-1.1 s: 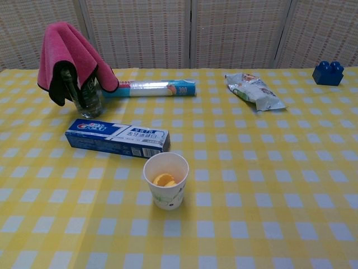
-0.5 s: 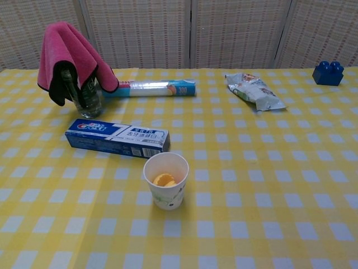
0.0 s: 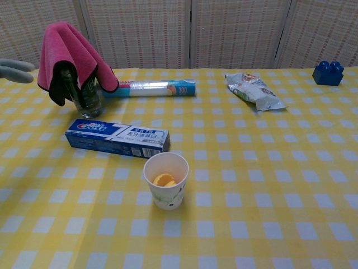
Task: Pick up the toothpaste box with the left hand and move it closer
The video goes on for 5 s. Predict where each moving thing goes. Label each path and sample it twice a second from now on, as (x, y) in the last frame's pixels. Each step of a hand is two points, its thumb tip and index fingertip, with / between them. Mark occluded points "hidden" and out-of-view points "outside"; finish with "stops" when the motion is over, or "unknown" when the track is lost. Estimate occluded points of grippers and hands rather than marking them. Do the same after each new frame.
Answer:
blue and white toothpaste box: (118, 138) (118, 138) (118, 138) (118, 138) (115, 137) (84, 130) (41, 111) (28, 75) (22, 45) (36, 72) (59, 126)
white toothpaste tube: hidden hidden hidden hidden hidden hidden (64, 130) (78, 123) (67, 128) (50, 140) (44, 144)
left robot hand: (0, 129)/(33, 79) (58, 153)/(101, 106) (76, 148)/(112, 110) (86, 145)/(114, 119) (88, 141)/(110, 123) (54, 130)/(78, 111) (6, 107)/(33, 85) (0, 78)/(17, 53) outside outside (27, 123)/(58, 103)

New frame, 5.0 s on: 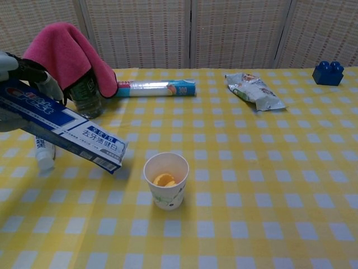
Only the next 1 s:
blue and white toothpaste box: (59, 126) (51, 149) (42, 191)
left robot hand: (27, 123)/(58, 103) (15, 147)/(39, 121) (0, 129)/(30, 91)

